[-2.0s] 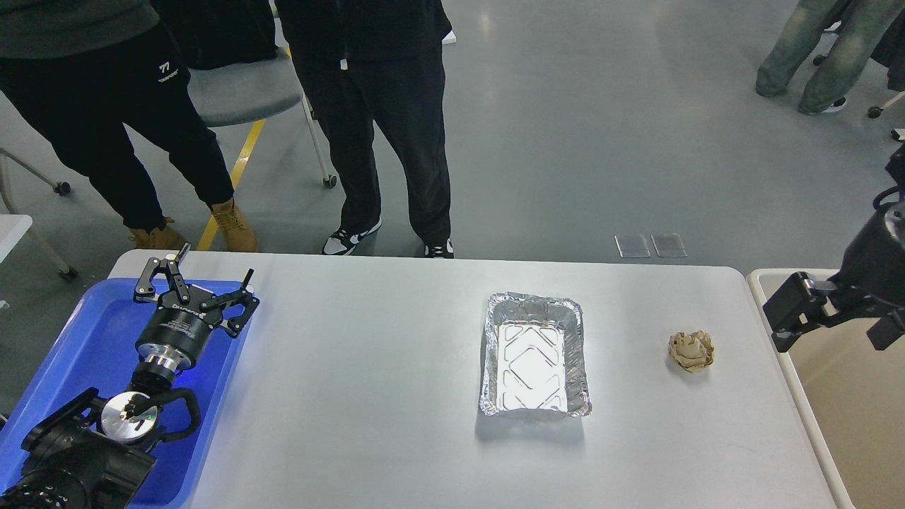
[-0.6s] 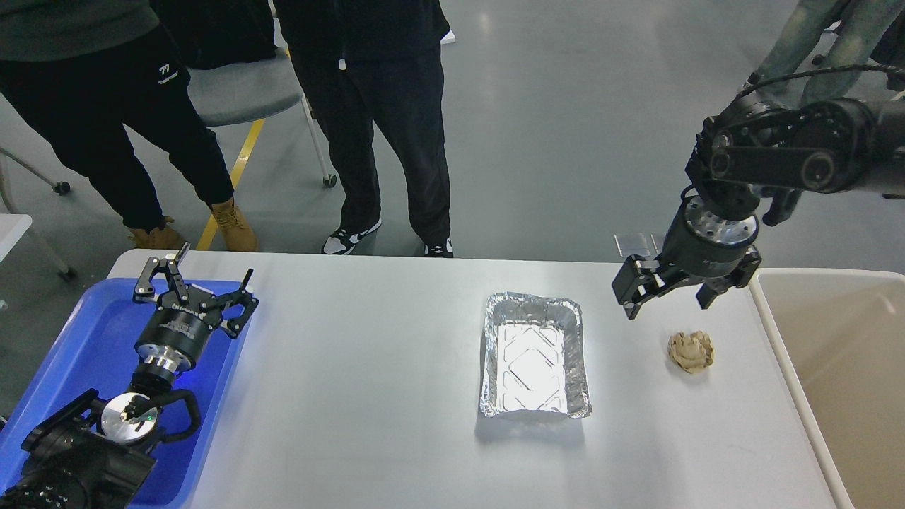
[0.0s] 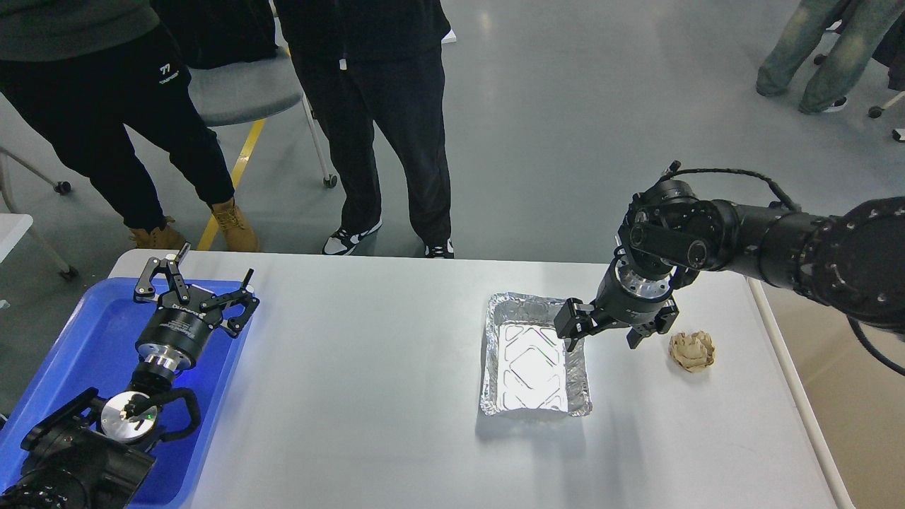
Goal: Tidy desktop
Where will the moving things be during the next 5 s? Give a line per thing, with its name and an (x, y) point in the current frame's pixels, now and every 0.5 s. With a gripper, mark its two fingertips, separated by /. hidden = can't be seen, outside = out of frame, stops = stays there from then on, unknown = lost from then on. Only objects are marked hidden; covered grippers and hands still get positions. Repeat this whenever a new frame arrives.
aluminum foil tray: (534, 355) (534, 355) (534, 355) (536, 355) (544, 355) (546, 348) (539, 335) (566, 283) (644, 227) (771, 169) (883, 160)
robot's right gripper: (557, 340)/(613, 340) (549, 328)/(602, 332) (558, 324)/(609, 333) (572, 339)/(619, 349) (581, 346)/(602, 350) (588, 349)/(588, 349) (559, 327)/(559, 327) (584, 273)/(584, 273) (658, 191)/(658, 191) (812, 136)/(812, 136) outside

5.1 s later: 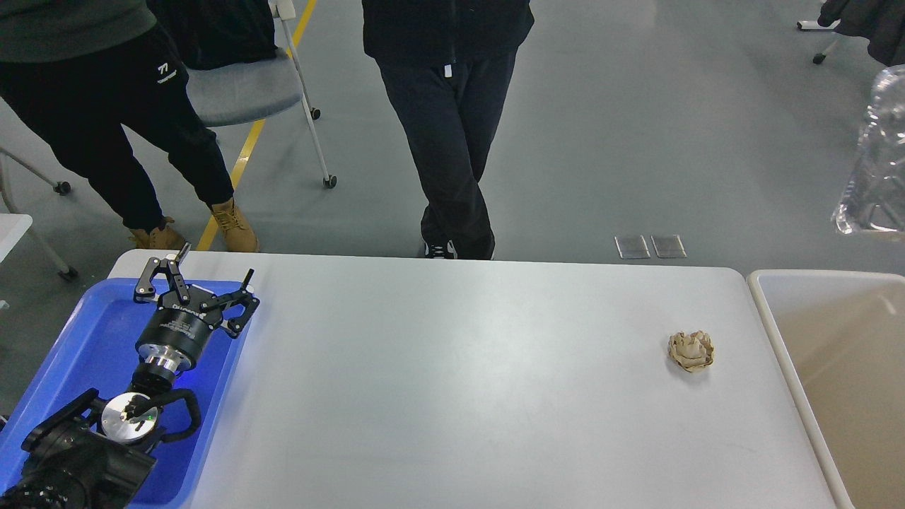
aluminum foil tray: (904, 158) (904, 236) (904, 331) (885, 409) (851, 495) hidden hidden hidden hidden hidden hidden
robot's right gripper: outside outside outside outside outside (858, 267)/(892, 315) (769, 205)/(798, 250) (730, 159)/(777, 191) (718, 145)/(783, 158) (663, 224)/(733, 217) (678, 300)/(751, 280)

